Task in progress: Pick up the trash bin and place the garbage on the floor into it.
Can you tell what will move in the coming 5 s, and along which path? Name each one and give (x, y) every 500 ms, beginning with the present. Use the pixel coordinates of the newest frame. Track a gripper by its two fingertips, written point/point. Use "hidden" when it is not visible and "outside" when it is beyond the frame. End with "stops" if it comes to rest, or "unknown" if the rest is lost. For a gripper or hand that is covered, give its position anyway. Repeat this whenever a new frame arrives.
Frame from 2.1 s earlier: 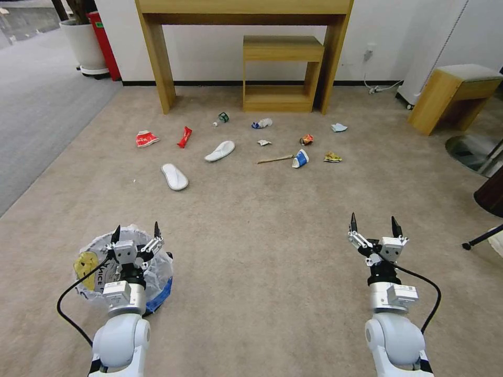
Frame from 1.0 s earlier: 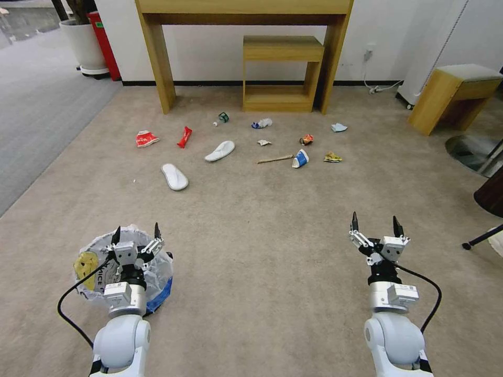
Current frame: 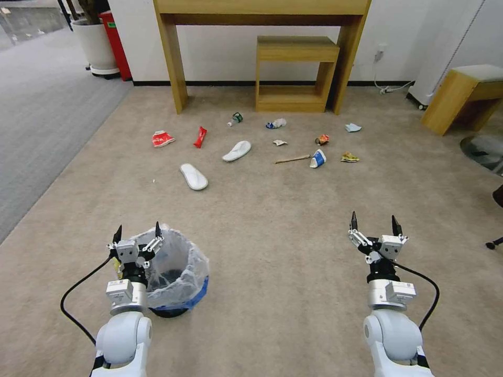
trash bin with plastic liner: (162, 271) (189, 270) (192, 270) (193, 271) (193, 271) (192, 274) (191, 281) (189, 288) (189, 288) (188, 288) (184, 290)
white slipper: (194, 177) (208, 177) (210, 176) (211, 176) (211, 177) (210, 178) (209, 181) stops
robot's left gripper: (122, 229)/(159, 225) (124, 230)/(161, 225) (126, 230)/(162, 225) (127, 230)/(162, 226) (126, 231)/(162, 226) (126, 230)/(162, 226) (127, 230)/(163, 226) (128, 233)/(163, 229) (131, 258)/(166, 250) (129, 289)/(164, 279) (128, 299)/(163, 289)

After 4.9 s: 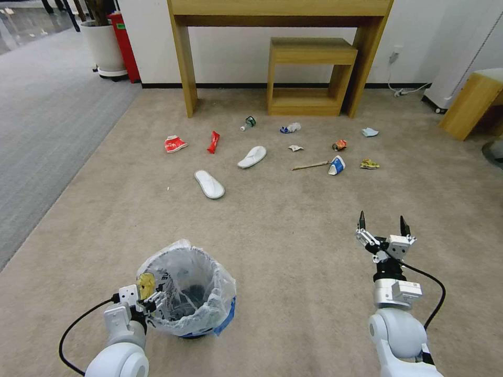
robot's left gripper: (127, 299)/(162, 289) (131, 300)/(165, 290) (135, 296)/(169, 287) (134, 289)/(169, 279) (136, 294)/(168, 285) (142, 292)/(162, 286) (143, 293)/(162, 287) (150, 291)/(157, 289) (152, 292)/(155, 291) (152, 286)/(153, 286) (144, 276)/(145, 276)

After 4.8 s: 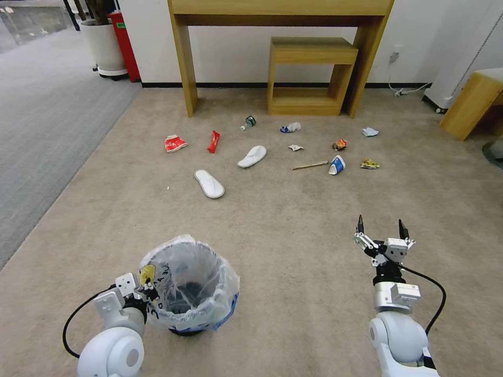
trash bin with plastic liner: (190, 284) (182, 272) (185, 269) (183, 270) (181, 270) (181, 271) (180, 270) (178, 267) (175, 266) stops
white slipper: (209, 185) (209, 185) (209, 185) (212, 184) (227, 184) (250, 184) (258, 184) (258, 185) (258, 200) (258, 217) (259, 238)
robot's left gripper: (147, 280)/(148, 279) (141, 272)/(142, 271) (143, 272)/(144, 271) (141, 272)/(142, 272) (140, 272)/(140, 272) (140, 273)/(141, 272) (139, 271)/(140, 271) (136, 269)/(137, 269) (133, 268)/(134, 267) stops

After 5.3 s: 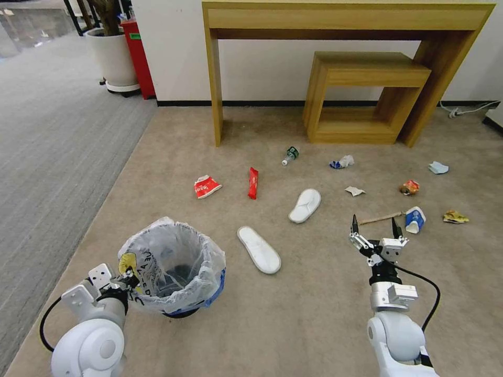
white slipper: (259, 251) (261, 256) (260, 267) (262, 289) (263, 308) stops
robot's right gripper: (394, 220)/(355, 217) (391, 220)/(353, 217) (390, 219)/(352, 216) (389, 219)/(352, 216) (388, 219)/(350, 217) (354, 233)/(323, 237) (346, 266)/(317, 269) (317, 293)/(291, 300) (307, 301)/(284, 312) (291, 304)/(267, 316) (283, 303)/(260, 316)

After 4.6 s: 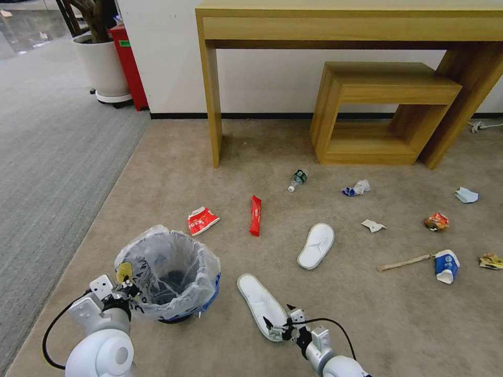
trash bin with plastic liner: (168, 273) (167, 272) (165, 271) (165, 271) (166, 271) (170, 272) (181, 275) stops
white slipper: (263, 308) (263, 308) (262, 308) (261, 308) (261, 308) (261, 261) (227, 197) (186, 212) (148, 236) (131, 257) (151, 270)
robot's left gripper: (127, 279)/(128, 279) (127, 278)/(128, 278) (125, 277)/(126, 277) (125, 277)/(126, 276) (125, 277)/(126, 276) (129, 277)/(130, 277) (139, 279)/(140, 278) stops
robot's right gripper: (289, 305)/(265, 318) (280, 302)/(257, 315) (270, 305)/(252, 316) (264, 308)/(257, 312) (265, 307)/(265, 307) (267, 264)/(267, 264) (238, 206)/(238, 206) (196, 221)/(196, 221) (156, 243)/(156, 243) (149, 259)/(148, 260) (166, 250)/(153, 270)

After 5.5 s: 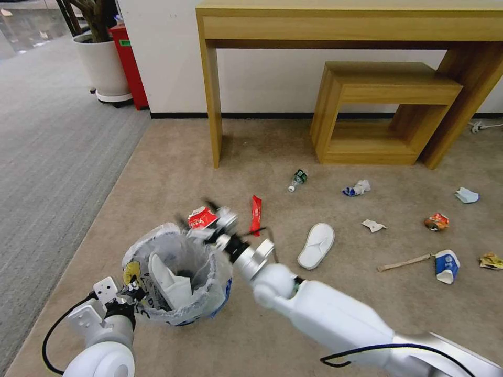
trash bin with plastic liner: (178, 274) (178, 275) (178, 277) (176, 280) (176, 282) (162, 282) (145, 281) (135, 281) stops
white slipper: (171, 284) (170, 284) (169, 284) (167, 287) (168, 289) (155, 289) (138, 288) (128, 287) stops
robot's left gripper: (135, 279)/(136, 279) (137, 279)/(138, 278) (135, 280)/(136, 279) (131, 281)/(132, 281) (134, 283)/(135, 282) (116, 287)/(117, 287) (92, 286)/(93, 285) stops
robot's right gripper: (211, 195)/(184, 211) (293, 176)/(265, 180) (355, 188)/(323, 187) (370, 194)/(337, 192) (372, 197)/(339, 195) (373, 197)/(340, 196) (370, 197)/(337, 195) (368, 199)/(335, 198) stops

